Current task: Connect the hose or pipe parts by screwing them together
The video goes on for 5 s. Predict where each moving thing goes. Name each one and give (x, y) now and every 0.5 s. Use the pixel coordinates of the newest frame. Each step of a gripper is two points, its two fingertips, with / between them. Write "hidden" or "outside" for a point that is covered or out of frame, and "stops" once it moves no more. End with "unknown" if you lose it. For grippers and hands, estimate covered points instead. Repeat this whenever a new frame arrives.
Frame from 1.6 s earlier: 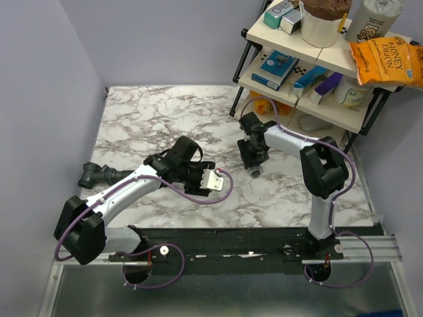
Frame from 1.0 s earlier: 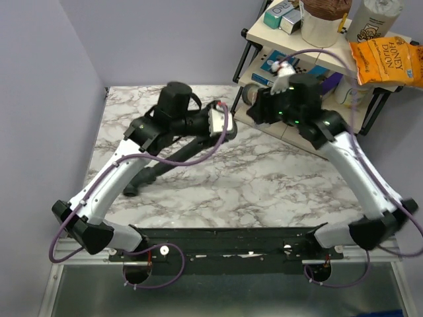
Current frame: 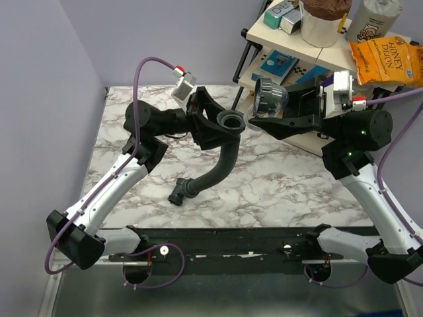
dark grey corrugated hose: (213, 164) (209, 170) (206, 174) (205, 175) (203, 176) (203, 174) (201, 172) (198, 170) (197, 169) stops
clear elbow fitting with grey nut: (266, 103) (253, 110) (242, 118) (241, 123) (242, 123) (244, 121) (243, 117) (240, 112) (238, 110) (236, 110) (234, 110)
robot's left gripper: (241, 120)/(240, 136) (246, 138)/(242, 157) (246, 139)/(241, 159) (246, 140)/(241, 160) (245, 141)/(241, 161) (245, 140)/(241, 160) (241, 130)/(240, 149) (237, 125)/(237, 144) (237, 126)/(237, 146) (234, 124)/(240, 144) (230, 123)/(238, 143)
robot's right gripper: (251, 116)/(254, 92) (235, 117)/(234, 96) (231, 134)/(228, 115) (231, 141)/(228, 121) (231, 139)/(230, 120) (231, 137)/(232, 118) (231, 127)/(236, 110) (224, 119)/(229, 103) (223, 124)/(228, 106) (223, 125)/(229, 107) (218, 124)/(225, 108)

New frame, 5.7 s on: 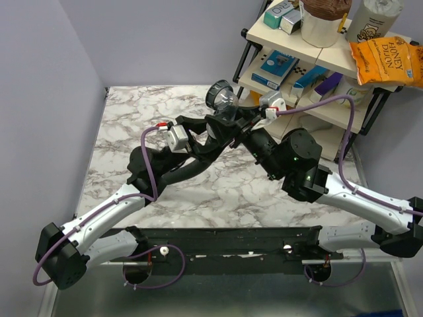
dark grey corrugated hose: (190, 166) (189, 165) (195, 168) (196, 172) (196, 177) (196, 177) (196, 177) (197, 177) (194, 175) (192, 175) (191, 174)
clear elbow fitting with grey nut: (222, 102) (224, 106) (239, 108) (232, 118) (218, 131) (216, 132) (217, 131) (217, 130) (220, 130) stops
robot's left gripper: (222, 118)/(233, 136) (220, 117)/(232, 134) (222, 123)/(230, 144) (226, 134)/(229, 157) (227, 135)/(229, 159) (227, 136)/(230, 159) (226, 135)/(230, 158) (227, 135)/(231, 157) (228, 135)/(233, 156) stops
robot's right gripper: (207, 115)/(222, 105) (209, 116)/(224, 106) (215, 112)/(228, 91) (212, 146)/(211, 119) (208, 150)/(203, 126) (207, 150)/(202, 127) (206, 147)/(202, 124) (206, 146)/(204, 124) (208, 145)/(209, 124) (208, 142)/(211, 122) (211, 144)/(214, 125)

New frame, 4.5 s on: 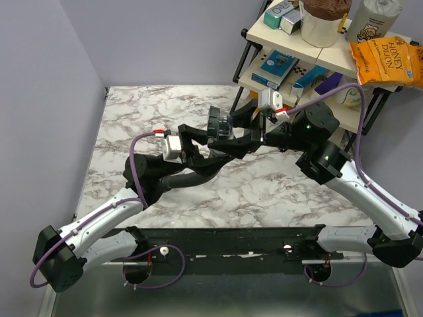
dark grey corrugated hose: (192, 175) (191, 174) (190, 173) (188, 171) (186, 169) (184, 167) (182, 166) (185, 166) (183, 160) (184, 155) (186, 152)
clear elbow fitting with grey nut: (220, 128) (222, 128) (223, 127) (224, 122) (224, 116) (222, 108) (220, 101) (222, 98) (238, 111) (242, 148) (236, 189)
robot's left gripper: (228, 133)/(234, 154) (229, 134)/(235, 154) (229, 133)/(235, 153) (228, 132)/(235, 152) (223, 125)/(233, 143) (219, 122)/(230, 138) (216, 119)/(228, 134) (218, 118)/(231, 134) (207, 109)/(222, 126) (193, 99)/(211, 116) (187, 102)/(205, 119)
robot's right gripper: (208, 142)/(211, 122) (211, 144)/(214, 125) (211, 139)/(216, 120) (209, 139)/(214, 120) (208, 127)/(217, 113) (208, 117)/(222, 108) (205, 111)/(223, 104) (206, 117)/(223, 110) (239, 126)/(257, 116) (229, 176)/(243, 168) (234, 198)/(247, 192)

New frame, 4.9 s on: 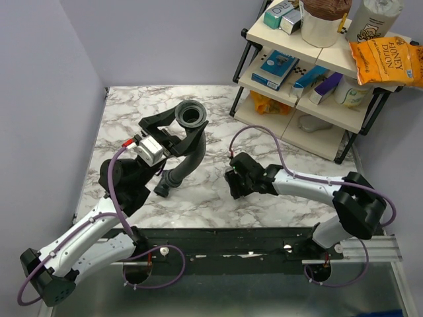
dark grey corrugated hose: (187, 152) (184, 152) (182, 152) (181, 152) (182, 153) (183, 153) (188, 160) (192, 168) (194, 172) (188, 170) (185, 170)
clear elbow fitting with grey nut: (235, 188) (237, 192) (238, 194) (238, 194) (240, 146) (243, 93) (241, 94) (238, 109) (240, 122) (234, 125) (220, 128)
robot's left gripper: (188, 101)/(207, 119) (181, 103)/(200, 120) (179, 104)/(198, 121) (178, 105)/(197, 123) (178, 105)/(197, 122) (177, 103)/(197, 121) (212, 132)/(220, 157) (219, 139)/(224, 165) (219, 138)/(226, 161) (218, 136)/(223, 154) (218, 138)/(222, 158)
robot's right gripper: (232, 193)/(245, 187) (233, 195)/(252, 184) (229, 192)/(244, 177) (230, 199)/(243, 186) (232, 192)/(239, 184) (226, 103)/(236, 91) (223, 115)/(225, 94) (222, 129)/(219, 107) (233, 134)/(230, 110) (224, 134)/(220, 112) (215, 142)/(210, 121)

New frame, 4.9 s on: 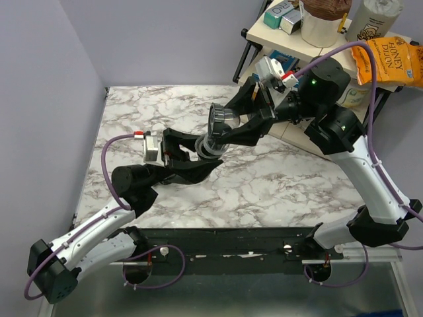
dark grey corrugated hose: (185, 170) (185, 171) (185, 172) (185, 172) (184, 170) (182, 168) (181, 166) (179, 165) (176, 163) (173, 161) (172, 160)
clear elbow fitting with grey nut: (221, 127) (217, 132) (214, 137) (214, 138) (215, 136) (215, 133) (215, 131) (213, 126) (210, 121) (209, 118) (208, 114)
robot's left gripper: (217, 138)/(222, 158) (219, 141)/(223, 162) (218, 144)/(223, 165) (220, 146)/(225, 167) (221, 147)/(226, 168) (218, 142)/(226, 161) (218, 140)/(226, 159) (214, 135)/(224, 152) (209, 130)/(222, 147) (209, 129)/(222, 144) (208, 128)/(221, 142)
robot's right gripper: (216, 140)/(210, 120) (211, 147)/(204, 128) (209, 150)/(202, 131) (209, 152)/(203, 134) (209, 152)/(206, 134) (208, 146)/(207, 128) (207, 143)/(209, 126) (203, 136)/(208, 121) (200, 131)/(209, 117) (199, 127)/(212, 116) (198, 122)/(214, 114)

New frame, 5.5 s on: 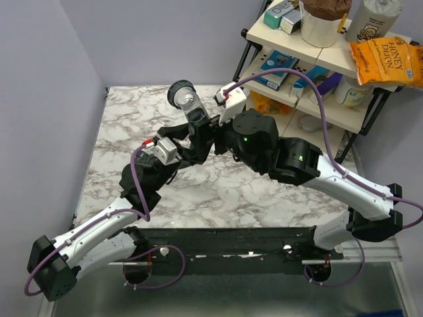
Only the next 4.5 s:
dark grey corrugated hose: (170, 157) (174, 154) (177, 147) (162, 144) (158, 145) (154, 146) (153, 146) (152, 149) stops
clear elbow fitting with grey nut: (187, 102) hidden hidden hidden hidden hidden hidden hidden (184, 149) (186, 153)
robot's left gripper: (200, 118)/(216, 132) (198, 116)/(214, 130) (197, 119)/(212, 136) (155, 106)/(177, 118) (154, 116)/(175, 128) (153, 118)/(174, 129) (151, 118)/(172, 129) (148, 120)/(170, 132) stops
robot's right gripper: (190, 137)/(217, 122) (196, 143)/(221, 123) (231, 116)/(258, 102) (175, 115)/(192, 104) (171, 134)/(185, 123) (172, 144)/(185, 136) (170, 139)/(179, 134) (175, 139)/(178, 138) (209, 163)/(213, 161) (171, 135)/(188, 128)

